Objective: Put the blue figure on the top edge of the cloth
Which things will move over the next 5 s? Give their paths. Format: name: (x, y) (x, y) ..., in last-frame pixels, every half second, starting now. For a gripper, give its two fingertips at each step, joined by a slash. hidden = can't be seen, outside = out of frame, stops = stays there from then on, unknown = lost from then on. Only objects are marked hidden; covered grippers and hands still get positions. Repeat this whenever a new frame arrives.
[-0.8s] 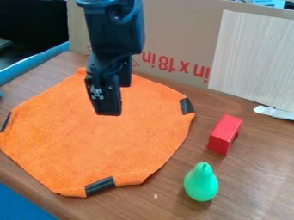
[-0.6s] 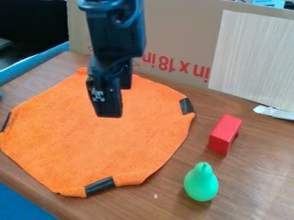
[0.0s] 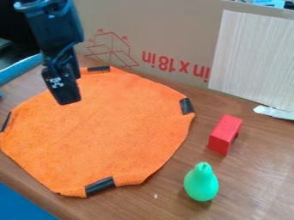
blue cube: (0, 94) (0, 94) (0, 94) (0, 94) (0, 94) (0, 94) (0, 94) (0, 94) hidden (2, 89) (49, 76)
robot gripper: (70, 102)/(72, 83) (29, 110)/(28, 91) outside outside outside outside outside outside outside (9, 91)/(0, 90) (56, 82)/(40, 79)

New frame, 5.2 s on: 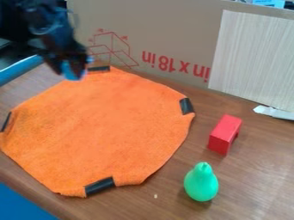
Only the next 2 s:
blue cube: (73, 70) (129, 100) (156, 107) stops
orange cloth: (96, 130) (96, 130) (108, 130) (111, 130) (111, 130)
robot gripper: (79, 77)/(60, 73) (135, 107)/(116, 101) (162, 116)/(142, 109) (161, 112)/(134, 100) (144, 97)/(118, 83)

